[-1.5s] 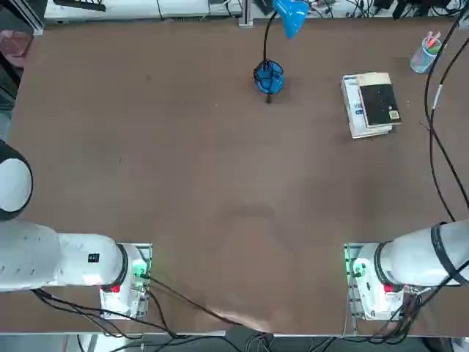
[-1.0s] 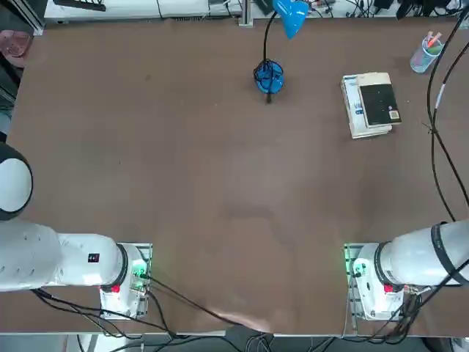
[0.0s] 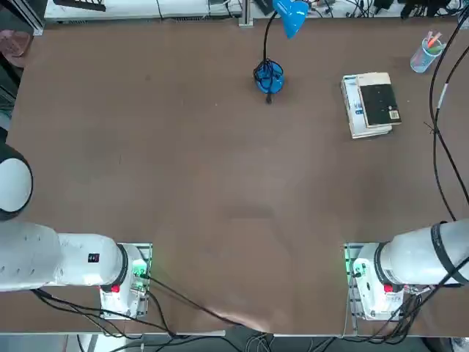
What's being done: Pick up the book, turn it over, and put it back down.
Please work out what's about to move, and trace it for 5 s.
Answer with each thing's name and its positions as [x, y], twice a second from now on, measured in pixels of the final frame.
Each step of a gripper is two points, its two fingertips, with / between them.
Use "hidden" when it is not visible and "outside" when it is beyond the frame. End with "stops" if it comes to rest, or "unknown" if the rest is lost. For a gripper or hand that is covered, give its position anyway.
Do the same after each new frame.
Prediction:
right gripper: [403, 18]/[430, 17] [410, 25]/[434, 27] [416, 33]/[438, 36] [417, 49]/[432, 58] [416, 68]/[422, 83] [412, 81]/[414, 95] [405, 90]/[406, 103] [398, 88]/[398, 101] [392, 85]/[392, 99] [390, 82]/[390, 96] [394, 77]/[394, 89]

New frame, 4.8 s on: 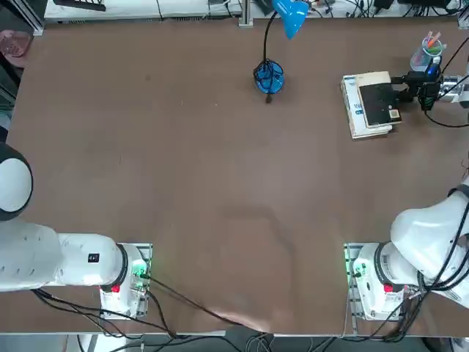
black book with cream band: [378, 99] [388, 94] [397, 89] [407, 84] [424, 65] [425, 57] [409, 65] [389, 74] [376, 84] [371, 90] [370, 94]
right gripper: [390, 81]/[390, 95] [398, 74]/[398, 84] [405, 67]/[406, 74] [413, 60]/[415, 63] [422, 39]/[425, 41] [418, 38]/[421, 38] [403, 56]/[406, 56] [383, 73]/[387, 72] [370, 83]/[374, 82] [365, 88]/[369, 88] [363, 91]/[366, 90]

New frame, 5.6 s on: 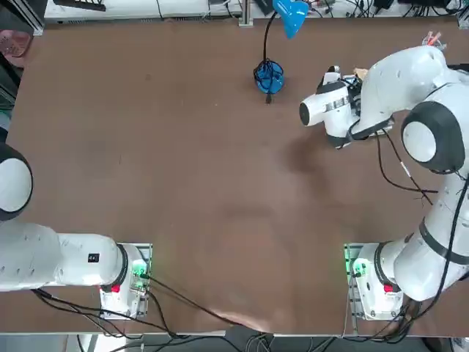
right gripper: [359, 95]/[363, 94] [358, 96]/[362, 95] [357, 97]/[361, 96] [356, 98]/[360, 97] [355, 98]/[358, 96] [355, 96]/[359, 94] [355, 97]/[361, 91] [354, 99]/[365, 90] [351, 99]/[367, 89] [350, 98]/[368, 89] [348, 92]/[367, 86]

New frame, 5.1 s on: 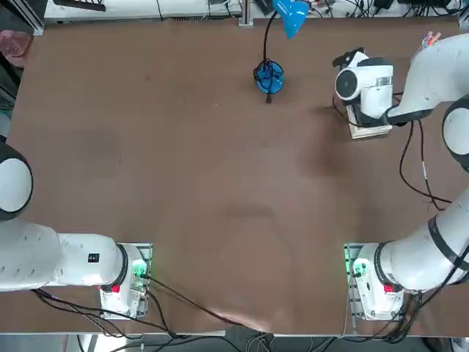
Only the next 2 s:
right gripper: [347, 90]/[366, 85] [345, 83]/[366, 80] [353, 66]/[375, 62] [362, 50]/[384, 44] [370, 34]/[393, 26]

